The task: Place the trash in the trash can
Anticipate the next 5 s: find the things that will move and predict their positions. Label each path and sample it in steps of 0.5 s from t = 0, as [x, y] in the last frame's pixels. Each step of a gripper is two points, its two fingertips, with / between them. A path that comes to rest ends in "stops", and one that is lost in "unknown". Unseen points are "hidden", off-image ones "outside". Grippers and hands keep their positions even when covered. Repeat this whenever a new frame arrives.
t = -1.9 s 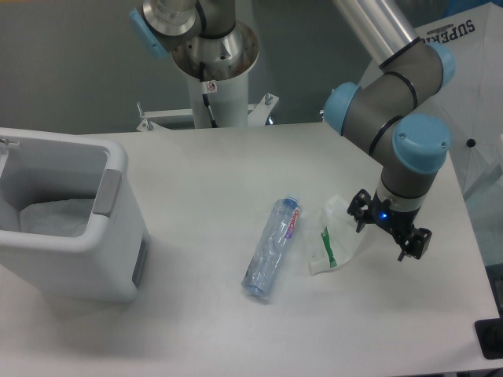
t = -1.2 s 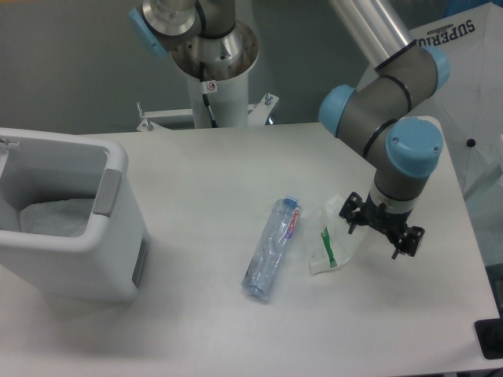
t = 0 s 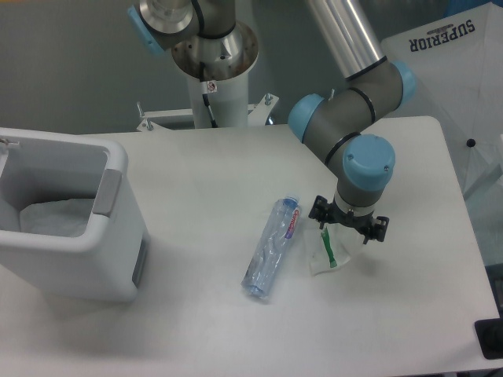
white plastic wrapper with green stripe: [335, 236] [335, 236] [339, 239] [348, 245] [364, 266] [365, 291] [326, 310] [238, 297] [132, 259] [53, 214] [45, 193]
gripper: [366, 239]/[326, 225] [354, 236]/[315, 222] [342, 230]/[337, 228] [345, 232]/[345, 232] [367, 248]/[367, 248] [363, 269]/[363, 269] [324, 286]/[324, 286] [231, 279]/[231, 279] [138, 237]/[138, 237] [52, 190]/[52, 190] [40, 160]/[40, 160]

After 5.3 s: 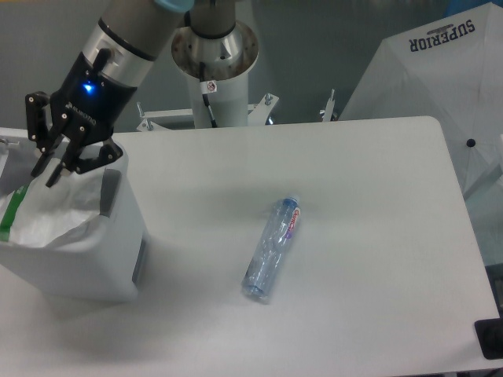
white plastic wrapper with green stripe: [47, 207] [59, 220] [61, 225] stops
gripper: [58, 190]/[30, 171] [84, 197]/[27, 158] [192, 219]/[131, 190] [252, 273]/[199, 251] [286, 282]/[238, 268] [294, 282]/[250, 270] [287, 289]/[245, 276] [281, 290]/[242, 274] [282, 288]/[249, 274] [274, 287]/[255, 279] [272, 287]/[259, 281]

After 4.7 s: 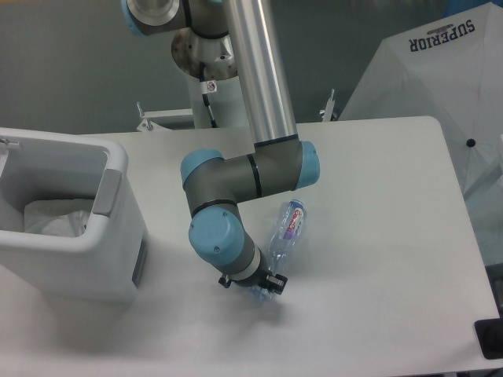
clear plastic bottle: [277, 251] [275, 255] [248, 279] [196, 268] [145, 258] [76, 210] [28, 174] [28, 183] [54, 219] [68, 229] [68, 229]
gripper: [273, 287]/[257, 280] [272, 288]/[258, 283] [245, 308]/[229, 301] [202, 317]/[184, 305] [151, 307]/[131, 289] [70, 220]/[51, 197] outside outside [16, 201]/outside [116, 220]/[73, 164] [240, 269]/[189, 231]

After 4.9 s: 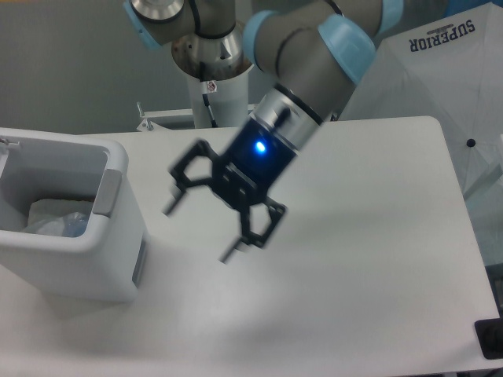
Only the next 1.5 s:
gripper: [220, 257]/[169, 213] [312, 287]/[262, 260] [349, 285]/[300, 264] [368, 271]/[322, 251]

